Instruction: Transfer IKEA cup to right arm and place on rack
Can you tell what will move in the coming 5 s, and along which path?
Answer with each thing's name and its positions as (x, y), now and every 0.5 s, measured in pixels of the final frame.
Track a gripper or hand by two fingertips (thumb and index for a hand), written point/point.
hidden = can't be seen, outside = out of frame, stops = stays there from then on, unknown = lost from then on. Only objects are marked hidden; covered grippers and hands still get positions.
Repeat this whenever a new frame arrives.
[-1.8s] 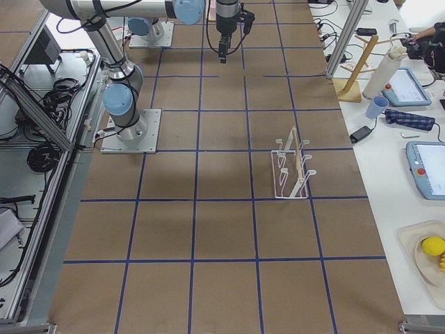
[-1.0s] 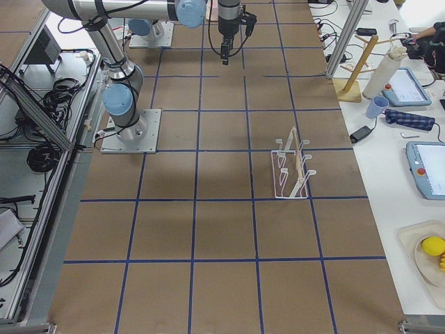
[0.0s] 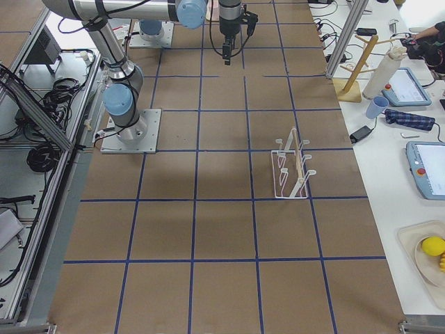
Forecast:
robot's left gripper: outside outside outside outside outside outside outside outside/(215, 0) (222, 1)/(215, 2) (221, 1)/(215, 2) (218, 2)/(218, 2)

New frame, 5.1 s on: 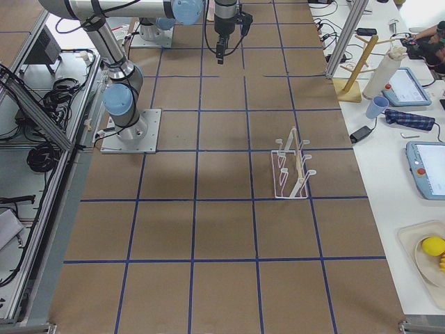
robot's left gripper: (218, 2)/(218, 2) outside outside outside outside outside outside stops
robot's right gripper: (225, 50)/(220, 64) (225, 51)/(221, 65) (225, 44)/(220, 59) (227, 14)/(223, 35) outside/(226, 14) outside/(230, 9) outside/(229, 7) outside/(229, 3) outside outside outside

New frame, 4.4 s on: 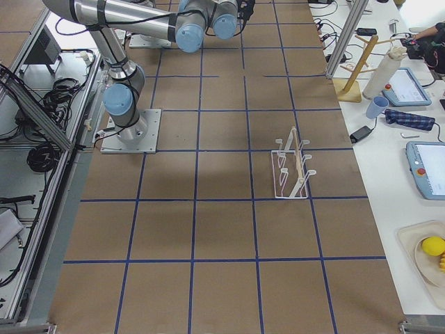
white IKEA cup: hidden hidden hidden hidden hidden hidden (253, 6) (246, 42) (244, 75) (256, 95) (265, 113)
robot's right gripper: outside outside outside outside outside outside outside/(246, 11) (246, 35)/(241, 51) (239, 69)/(241, 83) (251, 90)/(255, 102) (262, 111)/(267, 122)

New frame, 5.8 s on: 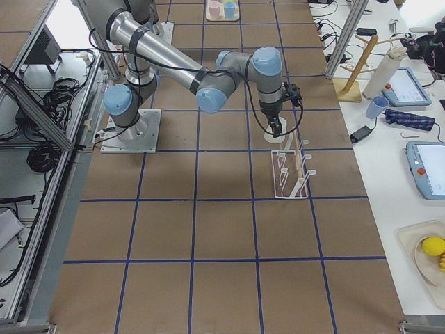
white IKEA cup: (275, 130) (276, 134) (277, 138) (278, 141) (277, 143) (276, 145) stops
small drink cup: hidden hidden hidden (389, 16) (384, 17) (380, 18) stops
human hand: outside outside outside (395, 18)/(391, 11) (405, 14)/(402, 12) (415, 10)/(413, 12) outside outside outside outside outside
robot's right gripper: (273, 127)/(277, 139) (275, 131)/(280, 143) (275, 132)/(279, 144) (274, 135)/(278, 148) (273, 137)/(277, 150) (272, 140)/(276, 152) (272, 137)/(276, 154) (269, 131)/(273, 148) (252, 98)/(254, 116) (232, 64)/(232, 81) (223, 45)/(222, 59)

